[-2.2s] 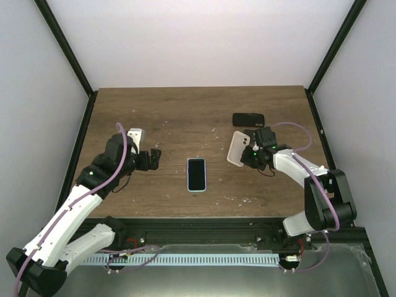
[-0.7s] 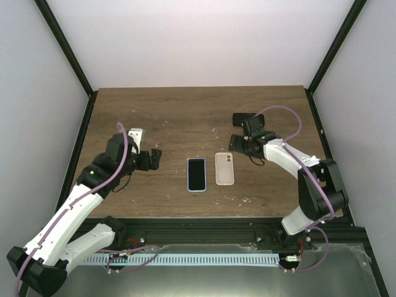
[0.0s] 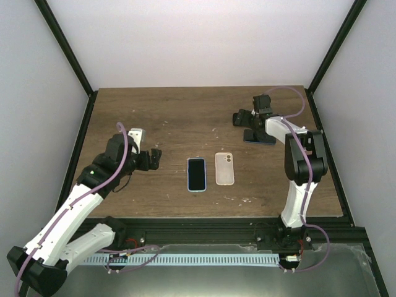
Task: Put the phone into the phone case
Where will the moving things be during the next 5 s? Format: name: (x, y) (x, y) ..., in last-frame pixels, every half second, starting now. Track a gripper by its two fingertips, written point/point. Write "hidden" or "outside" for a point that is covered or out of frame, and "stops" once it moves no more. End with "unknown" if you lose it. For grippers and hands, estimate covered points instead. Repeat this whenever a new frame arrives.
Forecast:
dark blue phone: (259, 137) (260, 137) (260, 138) (262, 147) (266, 151) (268, 152) (269, 152) (269, 152) (264, 153) (260, 154) (255, 159)
robot's right gripper: (238, 118)/(257, 124) (238, 122)/(256, 128) (235, 122)/(253, 127) (234, 138)/(251, 143) (239, 149)/(257, 156) (249, 145)/(270, 149) (258, 145)/(279, 148) (256, 146)/(276, 150) (254, 150)/(270, 152) (251, 152)/(269, 153) (247, 155)/(263, 156)

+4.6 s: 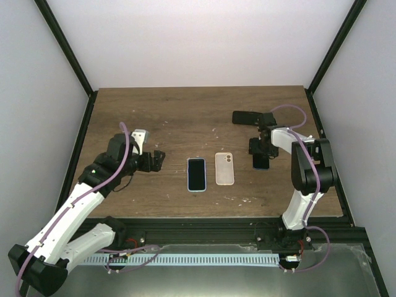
dark blue phone: (260, 154) (253, 160) (237, 165) (226, 166) (224, 166) (224, 166) (225, 166) (225, 167) (225, 167) (221, 165) (220, 165)
robot's left gripper: (143, 151)/(165, 154) (142, 152)/(165, 155) (142, 152)/(165, 155) (142, 151)/(164, 155) (142, 151)/(164, 155) (142, 151)/(164, 155) (142, 152)/(164, 155) (147, 154)/(166, 155) (176, 158)/(189, 158) (192, 163)/(200, 162) (203, 162)/(209, 161)
robot's right gripper: (252, 152)/(268, 153) (243, 158)/(259, 159) (225, 160)/(242, 161) (215, 162)/(231, 163) (214, 163)/(231, 164) (215, 163)/(231, 164) (215, 163)/(232, 164) (217, 161)/(236, 162) (228, 165)/(237, 166) (226, 170)/(230, 171) (228, 170)/(231, 172)

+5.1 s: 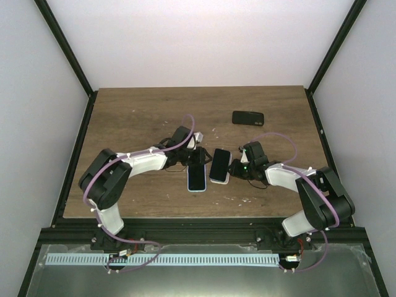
pale pink phone case: (221, 168) (221, 168) (221, 167) (223, 169) (226, 172) (227, 173) (224, 172) (221, 172) (219, 172) stops
dark blue phone: (220, 165) (220, 165) (221, 166) (223, 168) (226, 171) (227, 172) (224, 171) (221, 171) (219, 171) stops
robot's left gripper: (206, 159)/(211, 158) (209, 163)/(214, 162) (212, 165)/(213, 165) (213, 167)/(214, 167) (217, 173)/(220, 172) (216, 168)/(220, 167) (215, 171)/(217, 170) (212, 173)/(214, 173) (210, 174)/(212, 173) stops
robot's right gripper: (228, 169)/(231, 170) (228, 166)/(231, 167) (227, 169)/(230, 170) (227, 169)/(230, 170) (234, 170)/(238, 172) (231, 170)/(236, 172) (227, 168)/(232, 172) (226, 166)/(230, 170) (224, 167)/(227, 171) (223, 166)/(225, 170) (220, 168)/(223, 172)

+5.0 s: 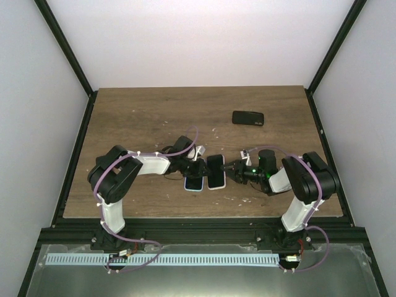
pale pink phone case: (216, 172) (216, 172) (217, 171) (217, 162) (213, 159) (209, 159) (208, 159) (207, 160) (208, 163) (208, 165) (208, 159)
dark blue phone: (216, 171) (216, 171) (217, 170) (217, 161) (213, 159) (209, 158) (208, 158) (207, 159) (208, 163) (208, 164) (208, 159)
robot's left gripper: (208, 174)/(211, 173) (207, 174)/(210, 173) (206, 172)/(212, 170) (194, 150)/(205, 146) (197, 155)/(202, 151) (199, 156)/(200, 154) (199, 155)/(199, 155) (196, 154)/(198, 152) (197, 148)/(198, 148) (197, 149)/(197, 149) (198, 152)/(199, 151)
robot's right gripper: (221, 167)/(223, 171) (221, 171)/(222, 174) (222, 171)/(223, 172) (224, 162)/(224, 162) (219, 162)/(219, 162) (216, 159)/(216, 159) (216, 159)/(215, 160) (215, 160)/(214, 160) (216, 164)/(215, 163) (216, 165)/(216, 165) (216, 160)/(216, 160)

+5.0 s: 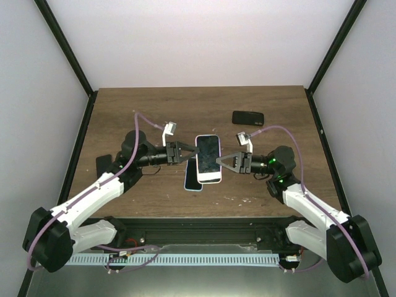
pale pink phone case: (209, 159) (208, 158) (207, 166) (207, 164) (208, 161) (209, 161) (209, 164) (209, 167) (208, 167) (208, 168) (212, 176)
dark blue phone: (209, 159) (208, 157) (207, 166) (207, 164) (208, 161) (209, 161) (209, 164) (209, 167) (208, 167) (208, 168) (212, 176)
robot's left gripper: (197, 152)/(199, 150) (202, 154)/(202, 154) (201, 162)/(201, 162) (201, 160)/(201, 160) (201, 161)/(202, 161) (202, 154)/(202, 154) (199, 147)/(201, 148) (199, 149)/(200, 150) (198, 148)/(199, 148) (182, 144)/(195, 148) (172, 152)/(189, 154)
robot's right gripper: (216, 160)/(216, 160) (215, 158)/(215, 158) (216, 152)/(216, 152) (216, 148)/(216, 148) (216, 151)/(216, 151) (213, 158)/(213, 158) (215, 165)/(215, 165) (214, 166)/(214, 166) (213, 165)/(213, 165) (213, 166)/(213, 166) (214, 172)/(215, 173)

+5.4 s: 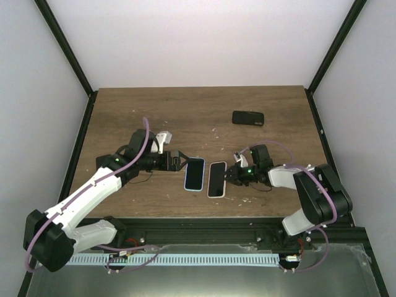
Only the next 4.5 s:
robot's left gripper: (171, 159)/(189, 160) (168, 162)/(186, 162) (168, 163)/(187, 162) (168, 162)/(186, 162) (160, 161)/(179, 159) (127, 162)/(144, 150) (94, 171)/(108, 154) (90, 164)/(105, 149) (93, 163)/(107, 148) (106, 158)/(120, 143)
robot's right gripper: (220, 177)/(222, 178) (223, 176)/(227, 178) (224, 164)/(229, 166) (223, 167)/(226, 167) (224, 165)/(226, 166) (220, 162)/(232, 164) (212, 152)/(229, 154) (210, 153)/(226, 153) (213, 150)/(229, 150) (216, 151)/(232, 151)

